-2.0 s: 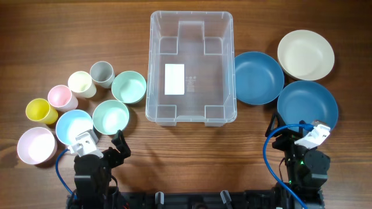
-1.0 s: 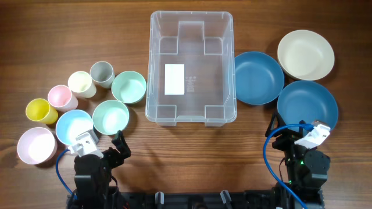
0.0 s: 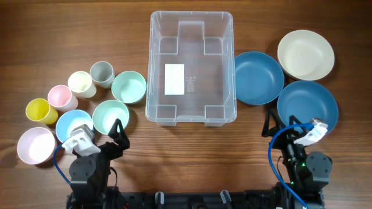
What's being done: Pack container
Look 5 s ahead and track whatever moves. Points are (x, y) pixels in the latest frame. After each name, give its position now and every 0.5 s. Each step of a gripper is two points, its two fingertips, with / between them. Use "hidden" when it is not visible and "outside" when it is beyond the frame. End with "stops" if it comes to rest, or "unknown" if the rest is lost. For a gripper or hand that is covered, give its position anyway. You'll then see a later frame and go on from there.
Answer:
large dark blue bowl: (307, 109) (307, 109) (307, 109) (307, 109) (307, 109) (316, 92) (318, 72) (206, 46) (183, 40) (186, 63) (187, 66)
robot's left gripper: (93, 131)/(118, 120) (87, 115)/(114, 102) (73, 82)/(104, 68) (76, 84)/(107, 70) stops
robot's right gripper: (269, 110)/(290, 116) (271, 89)/(293, 97) (303, 71)/(326, 91) (338, 104)/(352, 132) (319, 127)/(325, 144) (322, 136)/(323, 136) (331, 95)/(332, 96) (226, 41)/(226, 41) (212, 41)/(212, 41) (222, 25)/(233, 27) (339, 41)/(357, 56)

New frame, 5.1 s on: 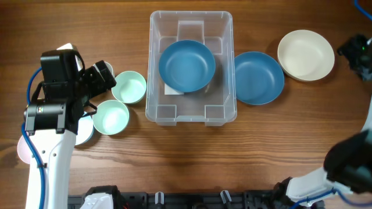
large cream bowl: (306, 55) (306, 55) (307, 58) (315, 40) (267, 30) (185, 53) (187, 65) stops
large dark blue bowl: (257, 78) (257, 78) (257, 78) (257, 80) (257, 81) (257, 81) (257, 81) (257, 81) (257, 81) (249, 66) (192, 46)
robot's right gripper: (342, 52)/(358, 67) (317, 71)/(328, 83) (319, 78)/(324, 84) (338, 81)/(338, 81) (268, 33)/(269, 33) (207, 52)/(217, 53) (275, 35)/(295, 43) (276, 81)/(289, 88) (277, 96)/(277, 97) (316, 49)/(316, 49) (214, 47)/(214, 47)

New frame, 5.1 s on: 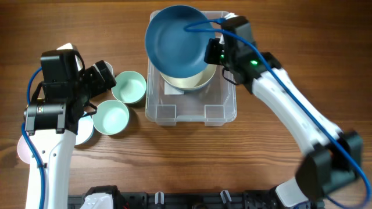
large dark blue bowl: (180, 42) (183, 54) (185, 62) stops
small pink bowl: (37, 146) (37, 146) (37, 146) (37, 146) (37, 146) (37, 145) (37, 147) (22, 138) (96, 67) (193, 76) (211, 88)
robot's left gripper: (77, 84)/(107, 70) (77, 84)/(107, 70) (83, 79)/(112, 66) (41, 126)/(55, 94) (20, 173)/(14, 142) (36, 170)/(34, 154) (36, 165)/(36, 164) (27, 165)/(27, 165) (76, 74)/(76, 74) (186, 75)/(186, 75) (197, 96)/(197, 96)
robot's right gripper: (210, 46)/(211, 46) (235, 30)/(251, 35) (341, 46)/(361, 72) (339, 49)/(359, 75) stops

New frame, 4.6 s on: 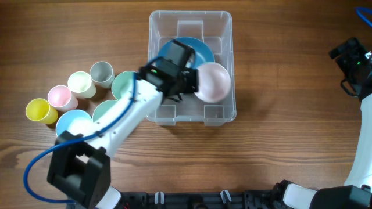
small pink bowl: (212, 82) (211, 89) (210, 95) (210, 102) stops
small light blue bowl: (74, 128) (74, 128) (74, 128) (74, 128) (75, 128) (75, 128) (72, 125) (67, 119) (62, 113) (138, 67) (197, 89)
robot's left gripper: (194, 82)/(194, 82) (194, 96)/(199, 97) (148, 79)/(166, 75) (53, 131)/(69, 106) (71, 154)/(77, 137) (72, 149)/(73, 145) (71, 146)/(71, 145) (72, 146)/(72, 146) (61, 147)/(61, 147) (120, 64)/(120, 64) (186, 94)/(186, 94)

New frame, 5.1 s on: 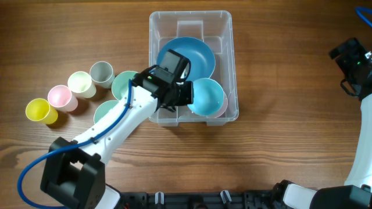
small mint green bowl: (112, 118) (112, 118) (112, 118) (112, 118) (112, 118) (112, 118) (112, 118) (128, 98) (144, 78) (180, 80) (208, 98)
robot's left gripper: (188, 97)/(189, 97) (164, 85)/(173, 83) (183, 87)/(184, 87) (195, 103)/(195, 103) (171, 96)/(179, 96) (74, 113)/(86, 100) (95, 137)/(105, 124) (105, 133)/(105, 133) (101, 103)/(101, 103) (175, 85)/(175, 85) (190, 101)/(199, 101)

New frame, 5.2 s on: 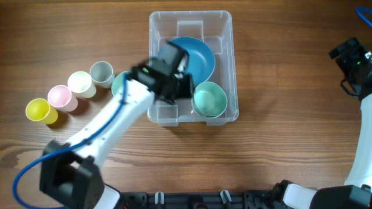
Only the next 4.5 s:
small mint green bowl: (129, 87) (129, 87) (129, 87) (129, 87) (130, 88) (133, 91) (136, 94) (127, 79) (161, 79) (202, 94)
robot's left gripper: (182, 90)/(194, 89) (184, 80)/(185, 80) (197, 99)/(197, 99) (182, 98)/(188, 98) (114, 91)/(125, 84) (124, 103)/(132, 96) (129, 105)/(129, 105) (113, 92)/(113, 92) (144, 79)/(144, 79) (193, 97)/(193, 97)

